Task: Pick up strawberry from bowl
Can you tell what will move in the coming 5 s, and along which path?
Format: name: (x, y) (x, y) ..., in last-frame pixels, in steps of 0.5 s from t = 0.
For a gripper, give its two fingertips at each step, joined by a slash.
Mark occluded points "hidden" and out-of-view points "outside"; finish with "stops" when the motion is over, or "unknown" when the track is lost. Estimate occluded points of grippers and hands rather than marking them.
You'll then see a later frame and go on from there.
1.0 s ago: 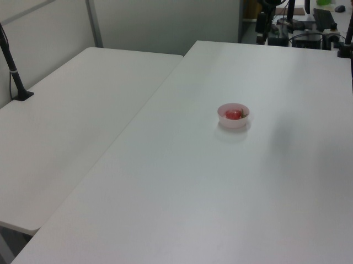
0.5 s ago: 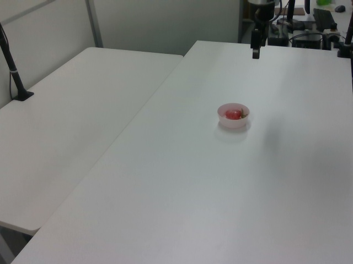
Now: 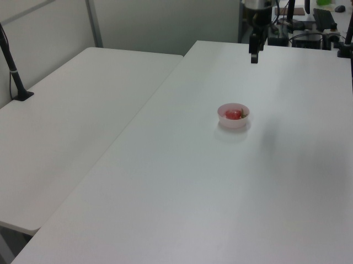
red strawberry: (235, 114) (235, 114) (235, 114) (235, 115) (234, 115) (232, 116) (230, 111) (231, 85) (239, 84) stops
gripper: (260, 52)/(255, 63) (244, 79)/(240, 91) (237, 98)/(234, 108) (240, 109)/(239, 120) (237, 113)/(236, 124) (236, 116)/(236, 123) (233, 110)/(232, 117) (234, 85)/(233, 92) (246, 80)/(244, 86) (244, 75)/(239, 86) (253, 48)/(242, 58)

